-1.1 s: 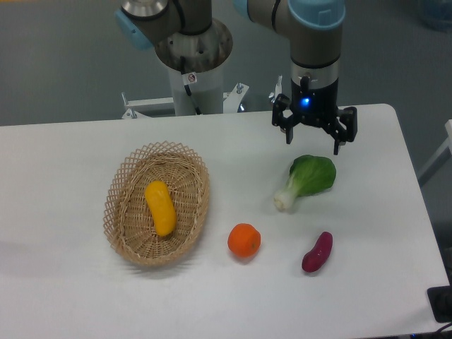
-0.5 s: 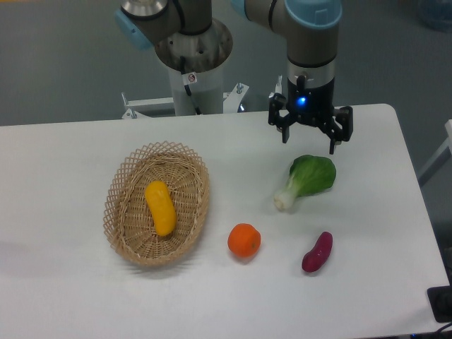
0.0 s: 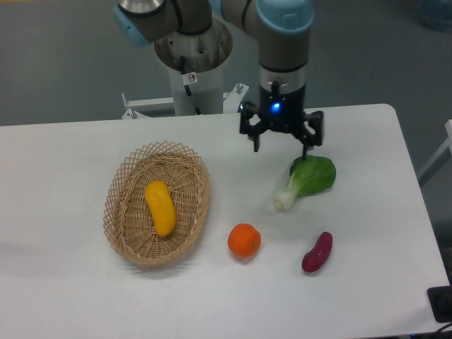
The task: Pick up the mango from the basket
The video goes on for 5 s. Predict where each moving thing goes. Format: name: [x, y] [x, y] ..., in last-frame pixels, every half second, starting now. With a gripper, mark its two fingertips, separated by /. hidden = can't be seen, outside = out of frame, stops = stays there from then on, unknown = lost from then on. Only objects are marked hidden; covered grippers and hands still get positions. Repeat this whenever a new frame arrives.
yellow mango: [160, 208] [160, 208] [160, 208] [160, 208] [160, 208] [160, 208] [160, 208] [160, 208] [192, 215] [262, 191] [305, 155]
gripper: [302, 157]/[258, 150] [248, 177]/[205, 172] [219, 200]/[177, 200] [189, 207]/[149, 207] [178, 204]/[140, 202] [180, 203]/[143, 202] [174, 205]/[148, 203] [173, 205]/[153, 204] [202, 212]/[180, 211] [277, 189]/[252, 187] [320, 155]/[296, 150]

